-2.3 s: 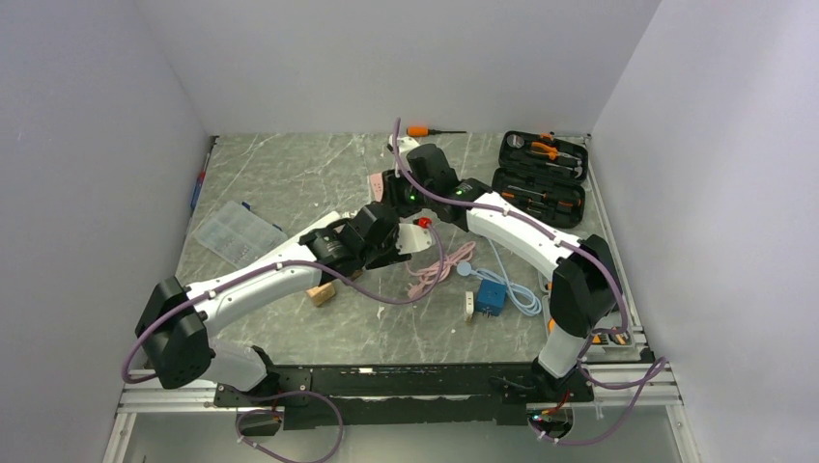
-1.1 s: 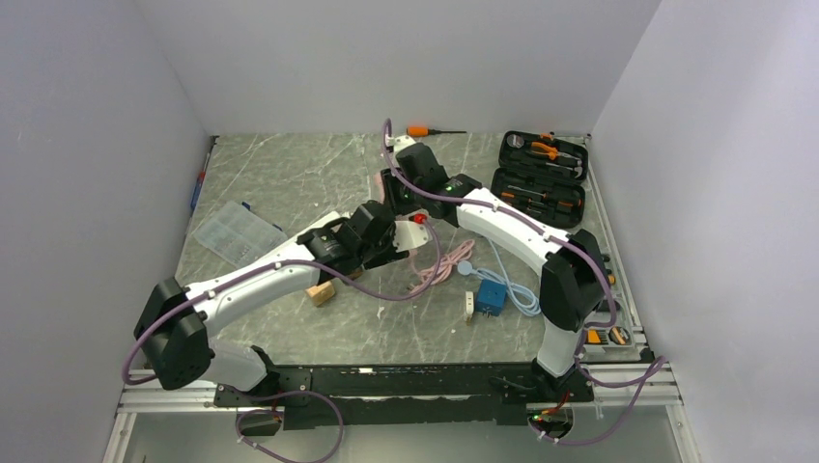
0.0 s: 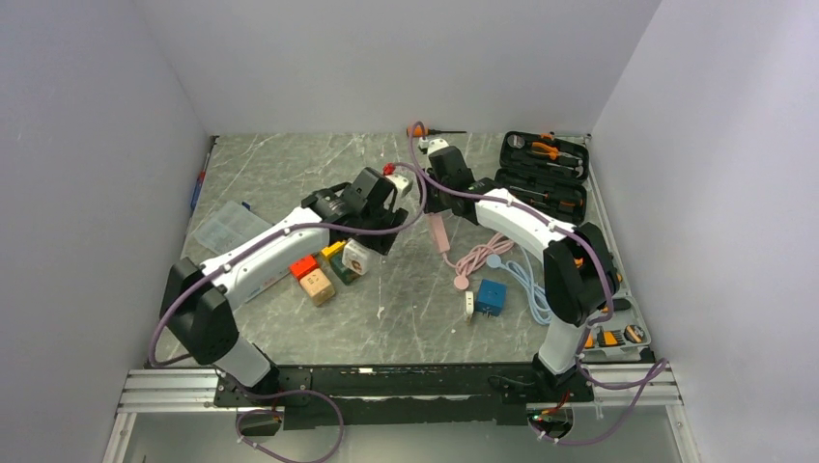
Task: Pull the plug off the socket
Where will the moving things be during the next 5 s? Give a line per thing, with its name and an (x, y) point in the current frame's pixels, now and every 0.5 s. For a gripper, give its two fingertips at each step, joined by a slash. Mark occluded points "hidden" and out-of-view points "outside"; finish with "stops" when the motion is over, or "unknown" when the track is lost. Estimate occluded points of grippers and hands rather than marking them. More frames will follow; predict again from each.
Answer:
pink power strip: (436, 224) (439, 228) (436, 221) (430, 208) stops
white cube socket: (356, 257) (378, 292) (376, 295) (376, 295) (376, 295) (377, 297) (381, 291) (380, 290) stops
pink cube socket: hidden (394, 274) (398, 278) (398, 278) (398, 278) (401, 287) (398, 307) (398, 310) hidden hidden hidden
robot's left gripper: (369, 234)/(390, 246) (382, 255)/(413, 263) (328, 191)/(359, 193) (301, 201)/(332, 210) (282, 212)/(313, 228) (275, 224)/(305, 245) (275, 229)/(304, 252) (277, 230)/(306, 253) (281, 227)/(309, 251) (285, 225)/(312, 250) (290, 218)/(311, 257)
robot's right gripper: (422, 203)/(432, 201) (427, 208)/(436, 205) (427, 199)/(436, 197) (411, 193)/(441, 186) (372, 245)/(393, 229) (387, 263)/(397, 255) (408, 288)/(435, 272) (388, 291)/(419, 271) (385, 315)/(413, 291) (387, 325)/(409, 303) (391, 318)/(409, 301)

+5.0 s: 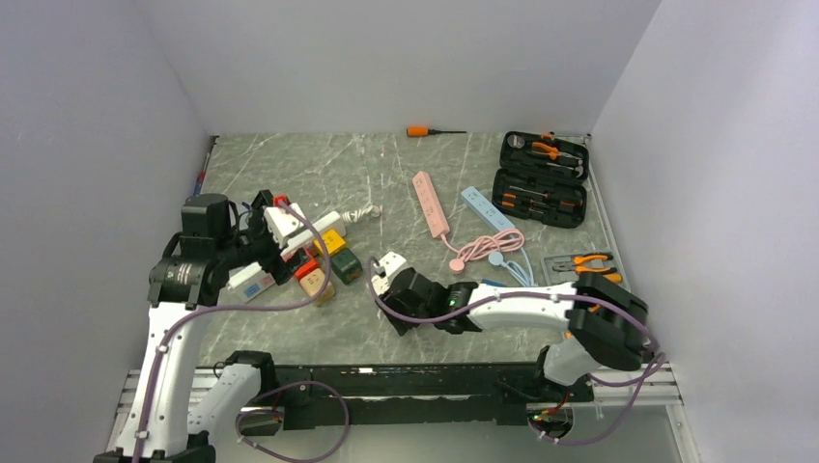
white cube socket: (383, 285) (384, 273) (383, 260) (374, 263) (366, 266) (366, 262) (370, 262) (382, 260) hidden hidden hidden
pink cube socket: hidden (398, 295) (397, 282) (390, 284) (383, 285) (383, 284) (387, 283) (399, 280) (421, 306) (435, 301) hidden
robot's left gripper: (289, 219)/(311, 256) (330, 236)/(334, 281) (365, 253)/(354, 292) (371, 253)/(358, 283) (383, 258)/(367, 281) (383, 263)/(371, 278) (387, 263)/(374, 277) (397, 259)/(384, 273) (365, 228)/(352, 244) (351, 227)/(337, 244) (349, 227)/(336, 246)
robot's right gripper: (391, 318)/(409, 301) (401, 312)/(420, 296) (392, 297)/(410, 282) (385, 300)/(398, 283) (380, 304)/(392, 287) (378, 302)/(390, 285) (383, 303)/(396, 286) (395, 300)/(408, 283) (417, 321)/(431, 306) (430, 310)/(450, 300) (441, 296)/(464, 289)

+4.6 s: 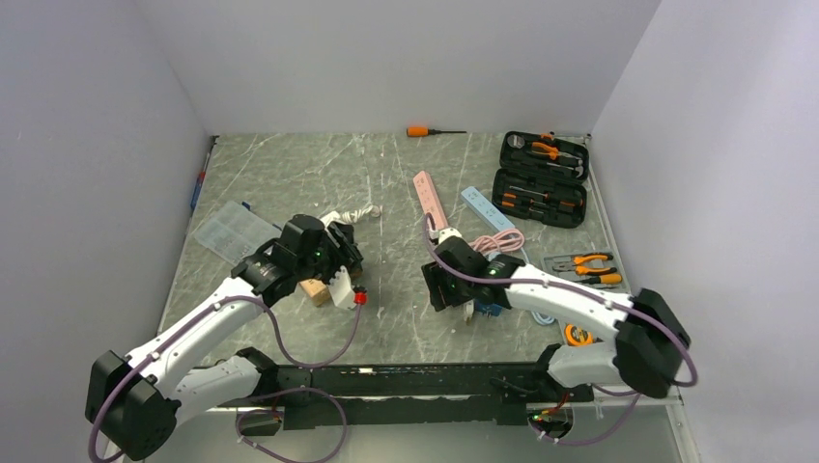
robot's left gripper: (351, 229)/(337, 246) (351, 229)/(338, 248) (374, 236)/(359, 255) (419, 224)/(408, 246) (426, 251)/(423, 273) (439, 252)/(441, 273) (427, 220)/(435, 251) (297, 185)/(324, 207) (254, 234)/(282, 249) (248, 248)/(277, 264) (216, 253)/(246, 262)
robot's right gripper: (434, 300)/(456, 292) (436, 296)/(470, 287) (444, 234)/(483, 235) (476, 276)/(515, 284) (491, 262)/(531, 275) (499, 255)/(535, 271) (482, 228)/(518, 242) (428, 233)/(467, 231) (372, 264)/(406, 248) (321, 277)/(350, 253) (294, 278)/(320, 252)

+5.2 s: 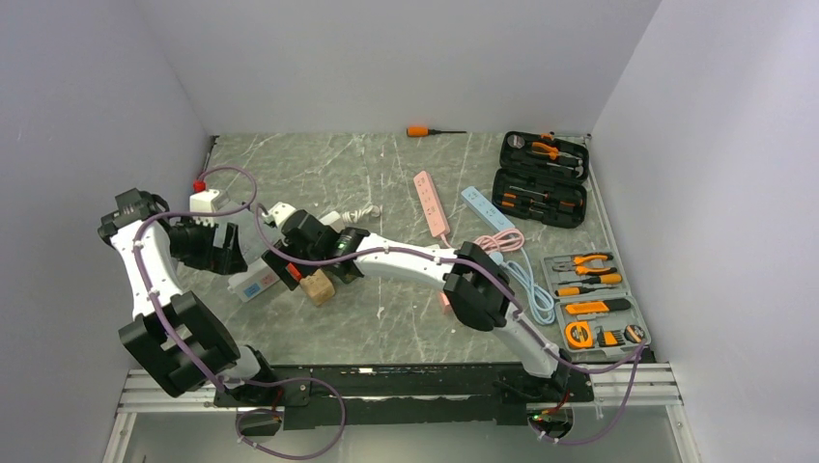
long white power strip: (288, 256) (288, 256) (292, 257) (298, 260) (313, 265) (326, 270) (335, 272) (341, 268) (347, 256) stops
red cube socket: (302, 263) (302, 263) hidden hidden hidden hidden hidden hidden (360, 268) stops
tan cube socket: (317, 287) (317, 287) (325, 287) (334, 291) (348, 297) (362, 301) (371, 304) (373, 300) (378, 290) stops
yellow cube socket: hidden (330, 244) (335, 242) (342, 245) (357, 251) (371, 255) (380, 258) (380, 258) hidden hidden hidden
robot's left gripper: (217, 258)/(246, 267) (214, 257)/(244, 266) (217, 257)/(246, 265) (222, 256)/(251, 265) (258, 263)/(282, 276) (271, 268)/(293, 283) (278, 263)/(298, 281) (291, 266)/(309, 287) (299, 261)/(317, 283) (304, 256)/(322, 279) (306, 255)/(325, 278)
robot's right gripper: (283, 279)/(309, 253) (280, 276)/(303, 252) (298, 281)/(322, 258) (307, 281)/(324, 264) (344, 294)/(362, 277) (344, 295)/(366, 274) (346, 294)/(365, 278) (347, 289)/(366, 274) (352, 278)/(372, 265) stops

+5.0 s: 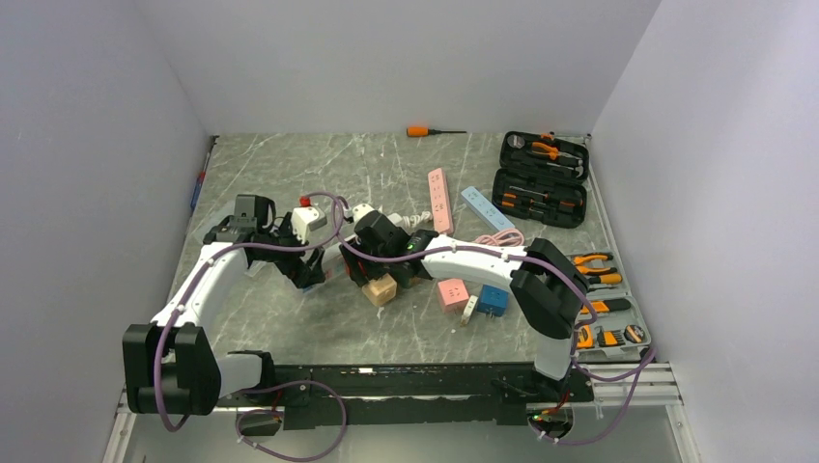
long white power strip: (343, 252) (329, 249) (328, 255) (334, 259) (330, 256) (323, 250) stops
red cube socket: (361, 267) (348, 265) (347, 270) (349, 272) (350, 272) (351, 270) (354, 270) (372, 291) (380, 302) stops
tan cube socket: (380, 289) (366, 287) (367, 292) (370, 294) (371, 293) (371, 291) (375, 292) (394, 312) (402, 322) stops
dark green cube socket: hidden hidden hidden (395, 275) hidden hidden hidden (380, 257) stops
robot's left gripper: (306, 255)/(325, 279) (290, 234)/(312, 260) (298, 239)/(317, 265) (305, 252)/(323, 276) (312, 259)/(322, 272) (314, 256)/(320, 264) (305, 252)/(313, 260) stops
robot's right gripper: (351, 277)/(371, 264) (339, 273)/(358, 260) (338, 279)/(357, 266) (341, 281)/(359, 268) (341, 280)/(360, 267) (343, 275)/(362, 263) (343, 276)/(363, 264) (365, 308)/(383, 293) (370, 310)/(389, 295) (366, 307)/(393, 284) (366, 237)/(394, 218)

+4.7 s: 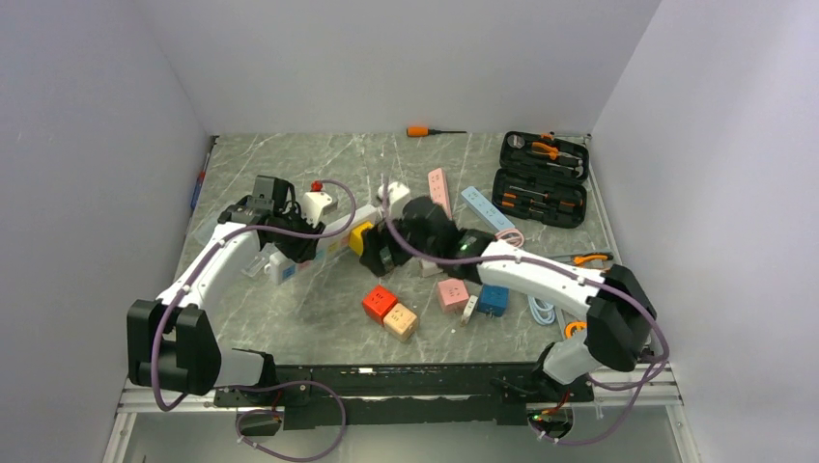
white cube socket: (431, 261) (431, 261) (431, 261) (431, 261) (431, 261) (431, 261) (431, 261) (431, 261) hidden hidden (447, 255)
long white power strip: (322, 244) (321, 248) (321, 248) (321, 248) (321, 248) (321, 248) (311, 242) (299, 233) (312, 231) (319, 237) (316, 235)
yellow cube socket: (365, 238) (363, 246) (365, 248) (366, 249) (365, 249) (366, 249) (374, 254) (385, 261) (402, 268) stops
dark green cube socket: (380, 258) (381, 266) (381, 266) (382, 266) (381, 265) (382, 266) (390, 271) (402, 278) (417, 287) stops
robot's left gripper: (307, 248)/(315, 256) (306, 253)/(313, 261) (306, 255)/(313, 263) (307, 256)/(314, 263) (305, 255)/(313, 263) (304, 255)/(311, 263) (298, 246)/(307, 254) (286, 238)/(296, 244) (297, 241)/(306, 248) (297, 254)/(317, 269) (293, 212)/(319, 234)
robot's right gripper: (361, 261)/(390, 239) (366, 249)/(392, 232) (354, 247)/(380, 231) (353, 255)/(377, 240) (348, 254)/(371, 240) (347, 255)/(363, 244) (360, 259)/(376, 249) (372, 268)/(389, 257) (387, 275)/(413, 259) (387, 251)/(418, 236) (413, 299)/(423, 293)

